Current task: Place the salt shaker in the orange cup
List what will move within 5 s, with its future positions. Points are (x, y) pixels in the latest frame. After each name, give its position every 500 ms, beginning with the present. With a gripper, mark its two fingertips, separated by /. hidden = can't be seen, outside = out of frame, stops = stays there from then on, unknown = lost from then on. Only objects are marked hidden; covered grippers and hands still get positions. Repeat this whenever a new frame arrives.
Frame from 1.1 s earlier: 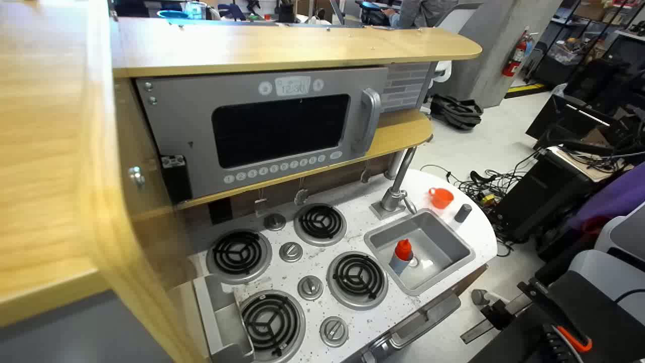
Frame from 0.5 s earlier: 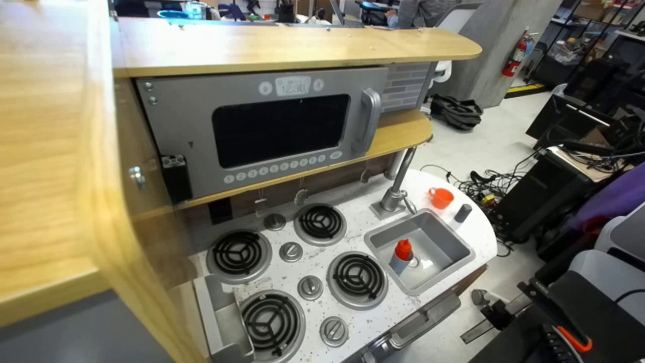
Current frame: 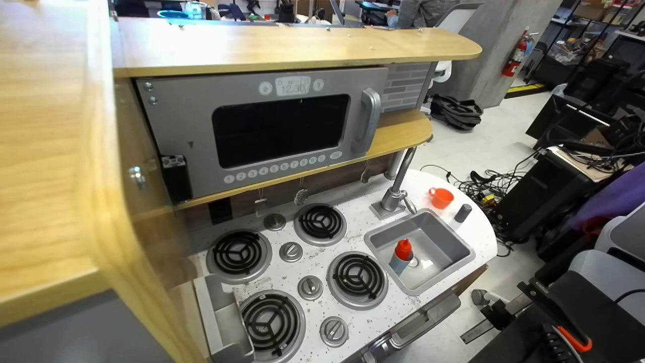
gripper: outside outside outside (599, 179)/(574, 194) (557, 190)/(532, 204) (526, 190)/(503, 204) (500, 194)/(479, 207) (490, 197)/(469, 210) (480, 198)/(460, 211) (479, 204)/(459, 217) (474, 205)/(455, 217)

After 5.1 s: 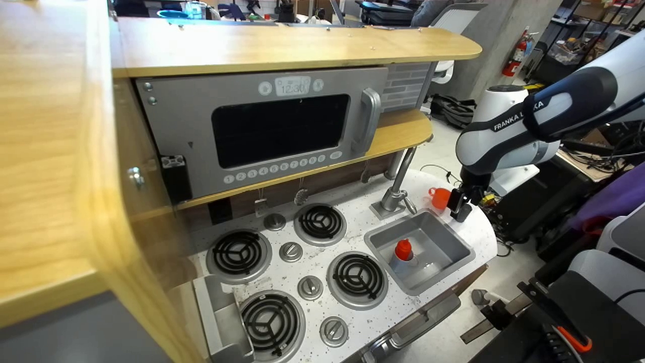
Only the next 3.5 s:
dark gray salt shaker: (463, 213) (462, 212) (461, 201) (458, 189) (454, 189) (449, 193) stops
gripper: (474, 205)/(455, 217) (470, 212)/(461, 217) (465, 201)/(459, 205) (462, 185)/(454, 188) (464, 188)/(456, 191) (453, 194)/(446, 197) (456, 191)/(439, 198) (471, 175)/(449, 184)

